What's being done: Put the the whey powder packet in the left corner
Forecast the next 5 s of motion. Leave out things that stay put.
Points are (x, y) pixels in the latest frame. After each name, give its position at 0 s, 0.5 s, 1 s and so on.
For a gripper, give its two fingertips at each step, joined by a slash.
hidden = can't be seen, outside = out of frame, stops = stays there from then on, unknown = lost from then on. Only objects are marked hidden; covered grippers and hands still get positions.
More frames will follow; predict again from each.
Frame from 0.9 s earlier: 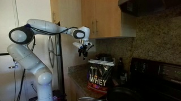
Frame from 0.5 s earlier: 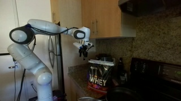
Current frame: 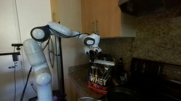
black and red whey powder bag: (100, 77) (101, 76) (101, 76) (100, 76) (100, 76) (92, 71) (85, 66) (81, 62) (83, 62) (84, 62) (84, 62)
gripper: (92, 64)/(91, 60) (93, 63)/(93, 60) (95, 65)/(96, 62) (95, 65)/(96, 64) (94, 66)/(94, 66) (90, 62)/(90, 62) (81, 55)/(81, 55) (78, 55)/(78, 55) (81, 57)/(81, 57) (83, 54)/(83, 54) (83, 54)/(83, 54)

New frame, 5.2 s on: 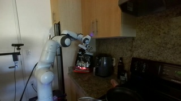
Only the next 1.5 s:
black and red whey powder bag: (83, 63) (85, 63) (90, 63) (91, 62)
gripper: (81, 56)/(81, 56) (82, 56)/(82, 56) (87, 57)/(87, 57) (91, 57)/(91, 57)

